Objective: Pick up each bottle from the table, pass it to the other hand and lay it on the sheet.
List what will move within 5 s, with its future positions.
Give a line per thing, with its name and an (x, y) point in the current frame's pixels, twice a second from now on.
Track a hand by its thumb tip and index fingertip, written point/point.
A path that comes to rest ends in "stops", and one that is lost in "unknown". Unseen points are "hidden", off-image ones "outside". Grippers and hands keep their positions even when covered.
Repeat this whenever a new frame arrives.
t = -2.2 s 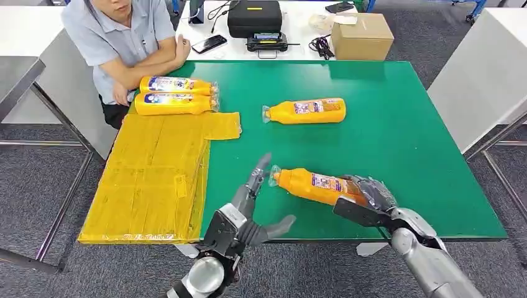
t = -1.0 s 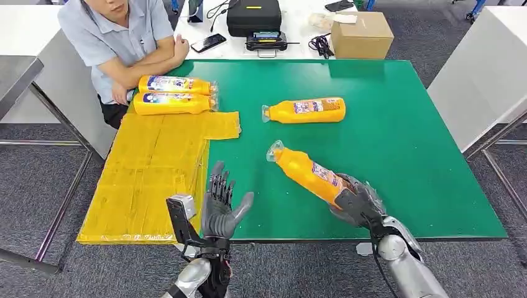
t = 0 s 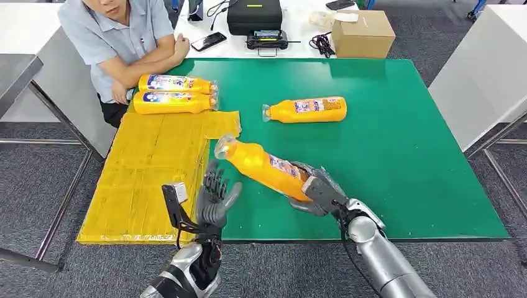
orange detergent bottle: (268, 170) (253, 166) (249, 162) (248, 164) (247, 166) (247, 168) (247, 170) (245, 176) (243, 180) (242, 181) (236, 178)
left robot hand: (240, 184)/(227, 179) (238, 177)/(223, 171) (240, 176)/(226, 167) (241, 178)/(227, 169) (242, 181)/(228, 172) (242, 182)/(228, 174) (243, 184)/(231, 175) (246, 185)/(233, 172) (247, 184)/(232, 168) (245, 182)/(230, 165) (241, 181)/(229, 162)
right robot hand: (291, 202)/(294, 163) (276, 198)/(279, 160) (270, 194)/(275, 157) (271, 195)/(275, 158) (271, 197)/(274, 159) (271, 199)/(274, 161) (270, 202)/(274, 164) (269, 208)/(271, 169) (267, 213)/(268, 173) stops

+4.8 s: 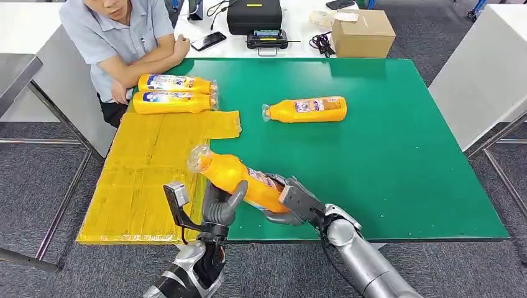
orange detergent bottle: (241, 181) (228, 173) (215, 165) (203, 157) (184, 166) stops
orange detergent bottle: (306, 110) (306, 110) (306, 110) (306, 110) (306, 110) (306, 110) (306, 110) (306, 110) (306, 110) (306, 110) (307, 123)
left robot hand: (245, 182)/(230, 165) (236, 180)/(227, 157) (228, 178)/(225, 148) (219, 176)/(222, 140) (205, 179)/(207, 149) (203, 174)/(205, 149) (209, 173)/(213, 144) (215, 174)/(222, 138) (237, 184)/(233, 139) (263, 199)/(239, 144) (269, 204)/(240, 145)
right robot hand: (264, 213)/(265, 174) (264, 214)/(266, 170) (264, 215)/(267, 167) (263, 216)/(268, 164) (264, 218)/(268, 167) (265, 219)/(268, 168) (267, 221)/(271, 171) (270, 223)/(275, 173) (284, 214)/(296, 165) (311, 198)/(326, 152) (325, 198)/(333, 154)
human hand (person's right) on the left: (180, 34)/(188, 40) (180, 34)/(188, 40) (180, 34)/(188, 40) (180, 34)/(188, 40) (180, 34)/(188, 40) (178, 34)/(187, 39) (179, 34)/(187, 39) (180, 33)/(188, 39) (180, 30)/(184, 37) (214, 59)/(216, 69) (277, 116)/(274, 130)

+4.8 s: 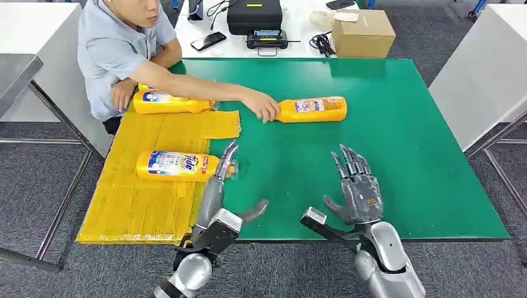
orange detergent bottle: (185, 166) (185, 166) (185, 166) (185, 166) (183, 166) (170, 141) (163, 124) stops
orange detergent bottle: (306, 110) (310, 141) (315, 171) (315, 183) (315, 180) (321, 176) (317, 170) (305, 162) (293, 154) (280, 155) (267, 162)
left robot hand: (267, 202)/(237, 144) (272, 208)/(243, 147) (277, 214)/(249, 150) (284, 217)/(258, 150) (288, 219)/(264, 151) (290, 220)/(266, 152) (284, 213)/(261, 157) (272, 202)/(252, 165) (260, 191)/(243, 173) (257, 186)/(241, 176) (261, 185)/(243, 175)
right robot hand: (324, 198)/(332, 153) (325, 199)/(336, 155) (326, 200)/(340, 157) (322, 200)/(334, 159) (321, 196)/(331, 158) (329, 191)/(337, 161) (326, 187)/(334, 159) (315, 183)/(322, 153) (304, 180)/(310, 147) (293, 184)/(298, 149) (281, 193)/(284, 157)
human hand (person's right) on the left: (276, 104)/(274, 119) (279, 135)/(275, 148) (281, 167)/(276, 178) (277, 171)/(272, 182) (227, 157)/(223, 172) (184, 131)/(180, 145) (180, 104)/(177, 113) (187, 79)/(187, 86) (193, 54)/(196, 59) (196, 43)/(200, 48) (195, 43)/(200, 48)

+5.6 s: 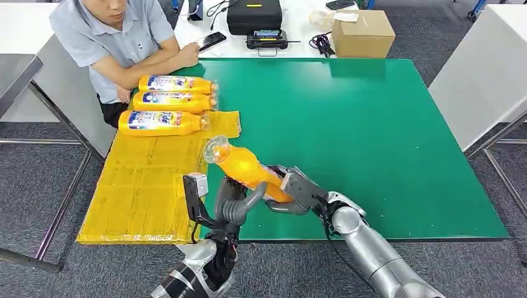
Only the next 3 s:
orange detergent bottle: (251, 171) (248, 172) (239, 168) (226, 161) (184, 156) (168, 173) (175, 162)
left robot hand: (265, 184)/(246, 175) (259, 178)/(240, 166) (250, 173)/(224, 156) (238, 185)/(227, 140) (203, 174)/(199, 137) (189, 184)/(189, 156) (194, 173)/(197, 150)
right robot hand: (267, 203)/(268, 166) (263, 204)/(265, 168) (270, 216)/(272, 165) (274, 217)/(282, 169) (272, 213)/(280, 164) (269, 214)/(278, 165) (271, 216)/(279, 169)

